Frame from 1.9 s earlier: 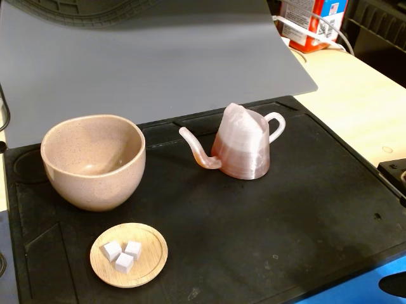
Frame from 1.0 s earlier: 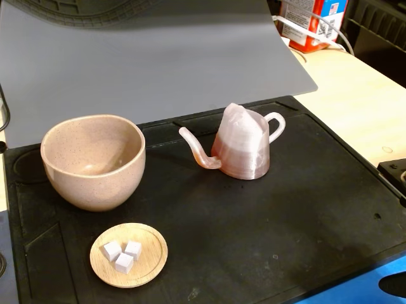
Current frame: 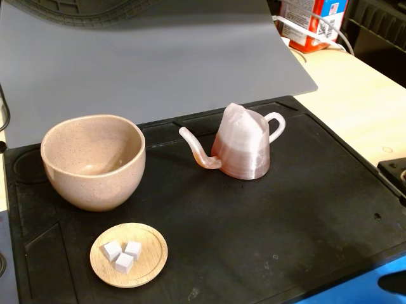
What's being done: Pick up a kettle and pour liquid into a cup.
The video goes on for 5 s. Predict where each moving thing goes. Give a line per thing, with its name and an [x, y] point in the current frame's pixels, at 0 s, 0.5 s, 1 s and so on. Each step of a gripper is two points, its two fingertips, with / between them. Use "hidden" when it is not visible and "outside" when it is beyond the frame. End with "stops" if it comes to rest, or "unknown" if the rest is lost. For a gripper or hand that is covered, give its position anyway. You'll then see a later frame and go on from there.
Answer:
translucent pink kettle: [239, 144] [239, 144] [239, 144] [239, 144] [239, 144] [239, 144] [239, 143] [225, 108] [195, 82] [199, 77] [172, 70]
gripper: outside [330, 175]/[321, 177] [291, 155]/[270, 164] [279, 126]/[258, 139] [268, 117]/[248, 130] [269, 106]/[249, 120] [273, 105]/[272, 106] [262, 71]/[261, 72] [235, 46]/[233, 47] [231, 19]/[230, 21] [227, 12]/[226, 14]

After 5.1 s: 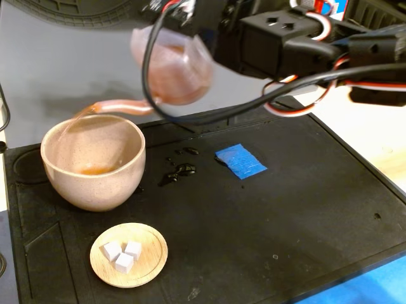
translucent pink kettle: [166, 68] [178, 63] [183, 64] [195, 85] [209, 112] [224, 138] [227, 143] [228, 142] [229, 141] [223, 143] [221, 143]
gripper: outside outside outside outside [250, 78]/[249, 79] [259, 103]/[257, 104] [260, 96]/[259, 97] [259, 94]/[259, 95] [257, 94]/[239, 117] [249, 111]/[231, 134] [254, 121]/[236, 144]

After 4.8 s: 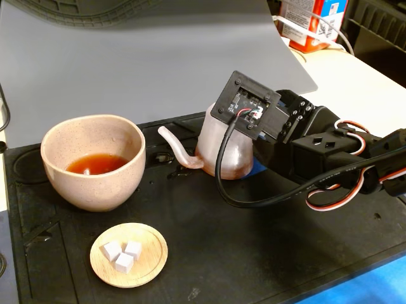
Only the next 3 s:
gripper: [249, 116]/[232, 139] [274, 115]/[254, 139] [318, 95]/[303, 108] [372, 34]/[371, 34] [374, 92]/[374, 92] [385, 247]/[384, 247] outside

